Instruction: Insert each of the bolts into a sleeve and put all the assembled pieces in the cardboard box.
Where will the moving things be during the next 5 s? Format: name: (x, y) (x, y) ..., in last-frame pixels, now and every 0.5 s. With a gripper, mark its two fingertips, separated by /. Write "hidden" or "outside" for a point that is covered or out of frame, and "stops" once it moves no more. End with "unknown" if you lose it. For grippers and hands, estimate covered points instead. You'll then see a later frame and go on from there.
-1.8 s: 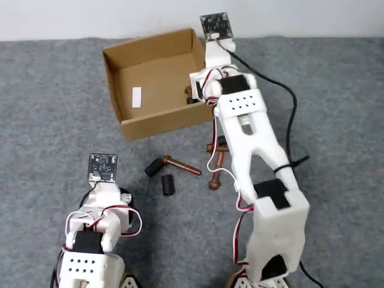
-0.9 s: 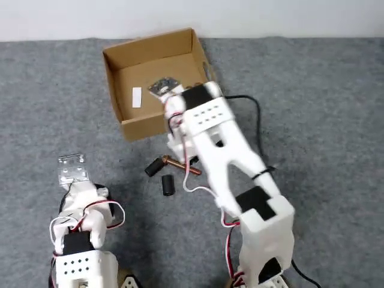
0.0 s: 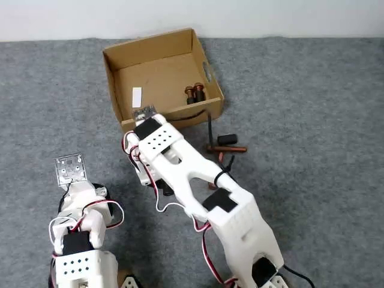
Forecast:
black sleeve: (168, 185) (169, 185) hidden hidden hidden hidden (266, 187) stops
left gripper: (92, 184)/(96, 184) (92, 184)/(96, 184) (95, 183)/(99, 183) (98, 182)/(102, 182) (103, 178)/(109, 178) (118, 164)/(129, 165) (133, 150)/(150, 152) (148, 150)/(166, 152) (161, 156)/(180, 155) (168, 165)/(183, 161) (171, 162)/(180, 158)
right gripper: (157, 187)/(176, 180) (163, 187)/(175, 184) (191, 185)/(203, 184) (219, 184)/(231, 185) (243, 183)/(256, 185) (249, 185)/(264, 188) (256, 187)/(273, 190) stops

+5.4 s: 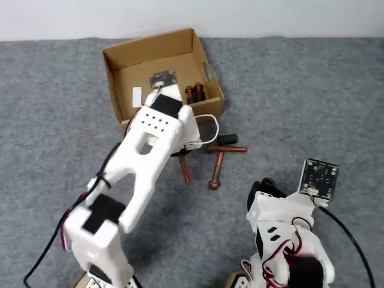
black sleeve: (268, 186) (249, 187) (227, 194) (208, 200) (205, 202) (205, 203) (205, 203) (206, 204) (206, 205) (206, 206) (212, 204)
copper bolt: (183, 163) (175, 161) (171, 147) (173, 141) (193, 167) (198, 173) (200, 175) (202, 177) (204, 188) (206, 200) (213, 200)
left gripper: (177, 154)/(185, 152) (169, 151)/(178, 151) (160, 138)/(173, 138) (158, 131)/(172, 132) (181, 155)/(195, 158) (188, 162)/(201, 165) (190, 165)/(203, 168) (192, 168)/(205, 171) (187, 179)/(207, 188) (179, 191)/(209, 208) (146, 157)/(155, 159)
right gripper: (258, 184)/(275, 189) (239, 186)/(256, 188) (218, 195)/(234, 193) (200, 202)/(216, 198) (197, 204)/(213, 198) (197, 204)/(213, 199) (198, 205)/(213, 199) (198, 205)/(214, 200) (198, 205)/(214, 200) (199, 206)/(215, 200) (204, 200)/(221, 196)

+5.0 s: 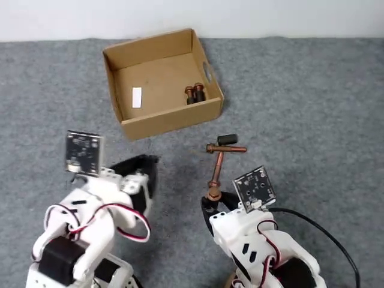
black sleeve: (212, 204) (238, 193) (261, 189) (246, 160) (223, 124) (199, 88) hidden hidden hidden (178, 106) (178, 106)
copper bolt: (213, 200) (239, 190) (261, 187) (246, 157) (223, 121) (199, 85) (182, 99) hidden hidden (178, 103) (178, 103)
left gripper: (146, 157)/(155, 159) (104, 161)/(109, 163) (109, 169)/(114, 171) (109, 171)/(114, 172) (107, 171)/(112, 173) (105, 172)/(110, 173) (104, 172)/(109, 173) (102, 172)/(107, 173) stops
right gripper: (204, 200)/(221, 196) (229, 188)/(247, 188) (250, 183)/(268, 186) (236, 155)/(254, 157) (213, 120)/(230, 121) (191, 86)/(206, 85) (174, 97)/(188, 94) (173, 102)/(188, 97) (177, 101)/(193, 95) (213, 123)/(224, 113) (223, 143)/(229, 128)

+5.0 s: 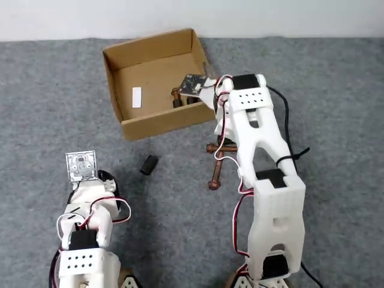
black sleeve: (227, 139) (227, 139) (228, 142) (231, 139) (236, 131) hidden hidden hidden (283, 189) (287, 190) (292, 191)
left gripper: (100, 172)/(104, 173) (100, 172)/(104, 173) (100, 172)/(104, 173) (100, 172)/(104, 173) (100, 172)/(104, 173) (102, 172)/(107, 172) (109, 172)/(113, 172) (112, 170)/(118, 170) (136, 157)/(146, 158) (175, 151)/(188, 153) (200, 166)/(216, 172)
right gripper: (223, 143)/(229, 128) (224, 146)/(230, 131) (226, 148)/(229, 135) (229, 144)/(233, 133) (234, 137)/(239, 125) (246, 136)/(259, 131) (269, 177)/(281, 179) (273, 188)/(288, 192) (272, 189)/(290, 195) (276, 190)/(294, 196) (280, 190)/(298, 197)

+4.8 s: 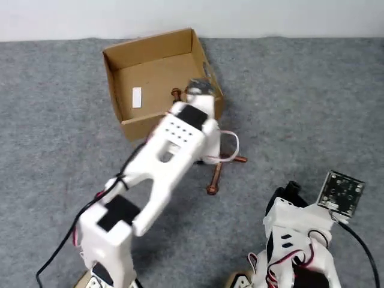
copper bolt: (216, 176) (216, 176) (212, 173) (166, 147) (98, 140) (69, 157) (73, 168) (74, 169) (74, 169) (73, 171) (82, 170)
left gripper: (199, 161)/(213, 165) (202, 173)/(221, 181) (206, 176)/(215, 181) (166, 152)/(175, 149) (102, 147)/(109, 139) (65, 154)/(74, 137) (61, 154)/(70, 145) (61, 152)/(66, 154) (66, 154)/(68, 163) (77, 162)/(77, 173) (89, 162)/(89, 173)

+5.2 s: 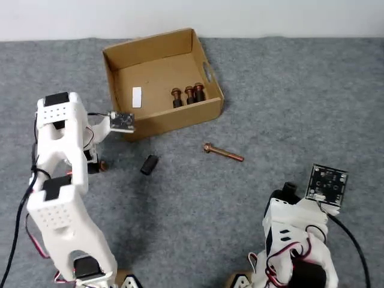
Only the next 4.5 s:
black sleeve: (289, 192) (277, 190) (268, 190) (248, 191) (233, 200) (217, 210) (201, 219) stops
copper bolt: (86, 169) (89, 177) (105, 186) (157, 192) (167, 191) (177, 191) (187, 190) (189, 191) (191, 192) (187, 201)
left gripper: (94, 161)/(94, 172) (93, 164)/(101, 172) (100, 170)/(110, 171) (150, 175)/(161, 175) (158, 176)/(170, 178) (166, 178)/(180, 180) (175, 179)/(190, 182) (178, 180)/(192, 183) (181, 182)/(195, 184) (174, 194)/(189, 197)
right gripper: (277, 192)/(295, 197) (266, 192)/(284, 195) (257, 192)/(275, 194) (239, 194)/(257, 193) (224, 204)/(241, 200) (209, 214)/(224, 207) (194, 224)/(208, 214) stops

